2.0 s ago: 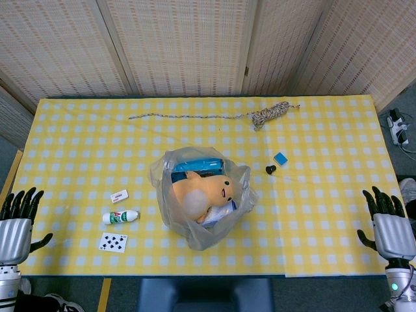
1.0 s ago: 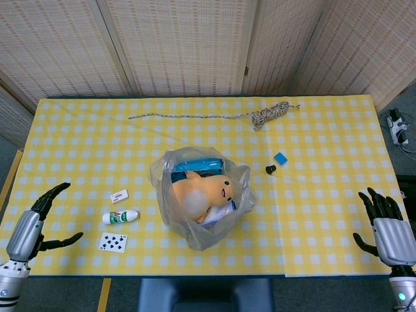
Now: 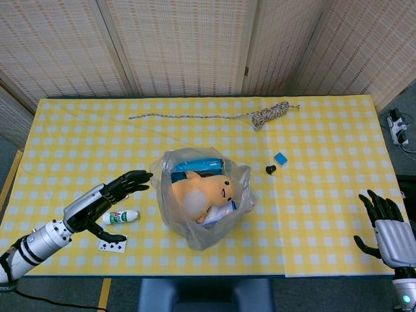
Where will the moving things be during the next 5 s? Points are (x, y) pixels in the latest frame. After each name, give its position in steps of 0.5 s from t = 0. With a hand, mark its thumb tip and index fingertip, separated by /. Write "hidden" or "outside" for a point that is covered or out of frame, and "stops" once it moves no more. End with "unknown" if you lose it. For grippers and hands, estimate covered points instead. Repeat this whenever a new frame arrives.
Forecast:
translucent plastic bag filled with a plush toy and packets: (203, 196) (203, 196) (204, 196) (205, 197) (205, 198) (205, 198) (205, 199) (204, 201) (207, 204) stops
left robot hand: (126, 239)/(153, 174) (136, 228)/(163, 166) (151, 232)/(181, 171) (164, 237)/(196, 176) (175, 239)/(209, 180) (187, 238)/(221, 180) (195, 237)/(228, 179) (198, 248)/(235, 193) (209, 250)/(246, 194) (214, 248)/(251, 191) (216, 247)/(254, 188)
right robot hand: (354, 236)/(359, 195) (357, 234)/(363, 193) (360, 233)/(367, 192) (361, 234)/(368, 193) (362, 235)/(368, 193) (362, 235)/(369, 194) (365, 235)/(372, 194) stops

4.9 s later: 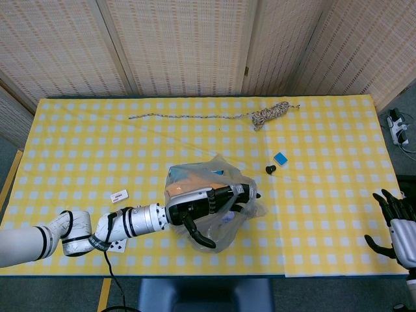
translucent plastic bag filled with a plush toy and packets: (211, 203) (210, 205) (209, 203) (209, 210) (214, 212) (214, 211) (214, 206) (214, 206) (214, 206) (214, 205) (211, 205)
left robot hand: (215, 246)/(254, 188) (219, 248)/(254, 190) (224, 244)/(254, 185) (226, 251)/(263, 200) (231, 255)/(274, 203) (236, 250)/(272, 196) (239, 231)/(266, 175) (241, 231)/(267, 175) (243, 229)/(266, 172) (246, 229)/(267, 171) (246, 239)/(269, 182)

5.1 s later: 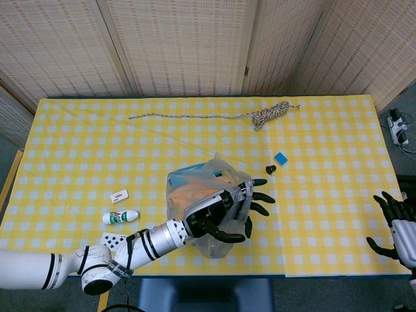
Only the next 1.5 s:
translucent plastic bag filled with a plush toy and packets: (209, 205) (203, 206) (200, 195) (203, 171)
left robot hand: (245, 239)/(267, 181) (237, 224)/(234, 209) (211, 181)/(212, 170) (213, 139)/(214, 127)

